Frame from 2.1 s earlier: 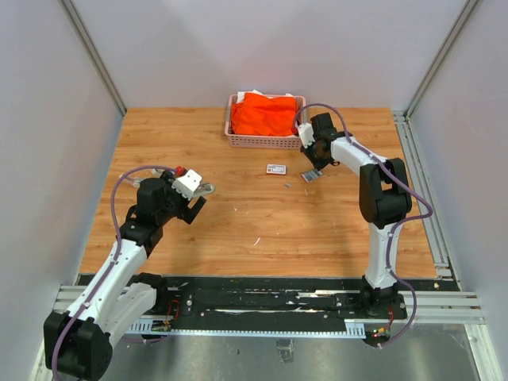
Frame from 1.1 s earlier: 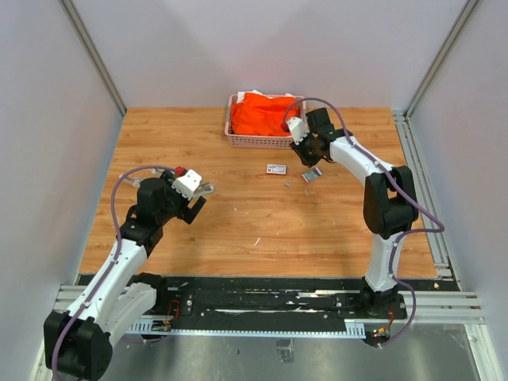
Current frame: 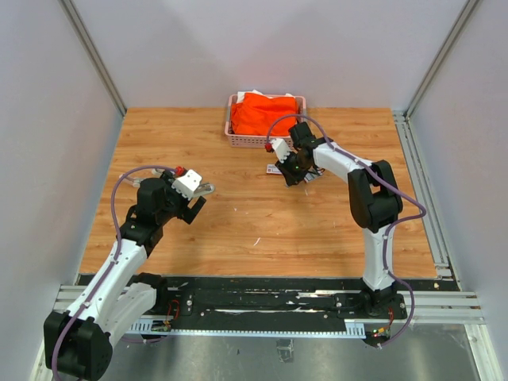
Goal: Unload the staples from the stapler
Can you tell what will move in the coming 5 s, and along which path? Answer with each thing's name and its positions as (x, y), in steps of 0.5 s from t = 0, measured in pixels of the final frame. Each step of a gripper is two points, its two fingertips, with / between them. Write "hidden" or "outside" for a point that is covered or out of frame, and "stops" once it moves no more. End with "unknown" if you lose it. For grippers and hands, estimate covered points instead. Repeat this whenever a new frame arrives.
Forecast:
small strip of staples: (287, 185) (287, 185) (287, 185) (287, 185) (290, 182) (292, 179) (309, 174) (316, 174) stops
robot's right gripper: (288, 184)/(290, 182) (288, 184)/(290, 182) (288, 184)/(290, 182) (287, 184)/(287, 183) (285, 184)/(286, 183) (291, 177)/(292, 177) (310, 171)/(310, 170) (315, 170)/(316, 169) stops

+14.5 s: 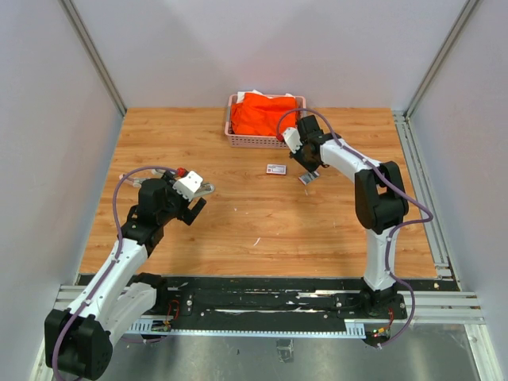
robot's right gripper: (310, 169)/(311, 168) (308, 172)/(310, 170) (310, 172)/(312, 170) (309, 172)/(311, 170) (309, 173)/(311, 170) (311, 172)/(314, 169) (312, 172)/(315, 169) (315, 174)/(316, 172) (315, 174)/(317, 171) (313, 173)/(316, 169) (318, 166)/(325, 160)

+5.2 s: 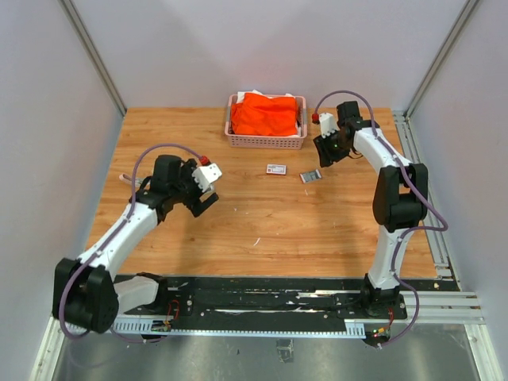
white and red staple box sleeve: (276, 169) (276, 169) (276, 169) hidden hidden hidden (278, 176) (280, 183) (282, 184) (285, 185) (288, 187)
robot's left gripper: (196, 180)/(211, 203) (242, 158)/(247, 182) (264, 158)/(266, 180) (275, 159)/(276, 181) (277, 164)/(276, 180) (276, 169)/(277, 181) (275, 174)/(277, 185) (279, 181)/(281, 191) (280, 181)/(284, 190) (284, 181)/(288, 190) (287, 183)/(292, 193)
robot's right gripper: (321, 166)/(329, 161) (319, 169)/(326, 166) (322, 171)/(329, 169) (324, 172)/(330, 170) (325, 171)/(331, 169) (326, 174)/(332, 174) (323, 175)/(328, 176) (319, 170)/(324, 171) (313, 171)/(318, 171) (309, 172)/(313, 172) (307, 173)/(311, 173)

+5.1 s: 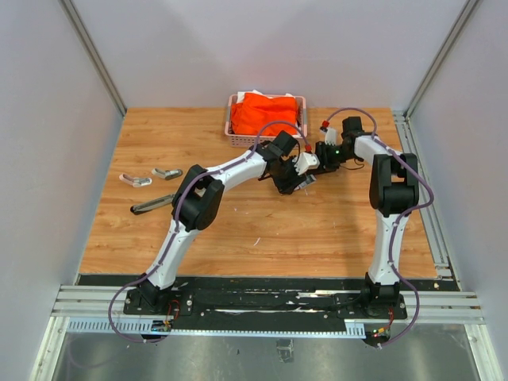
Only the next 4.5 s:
robot's right gripper: (307, 174)/(312, 174) (307, 175)/(312, 176) (308, 176)/(312, 177) (309, 181)/(313, 181) (312, 185)/(317, 185) (313, 183)/(317, 184) (311, 183)/(314, 184) stops

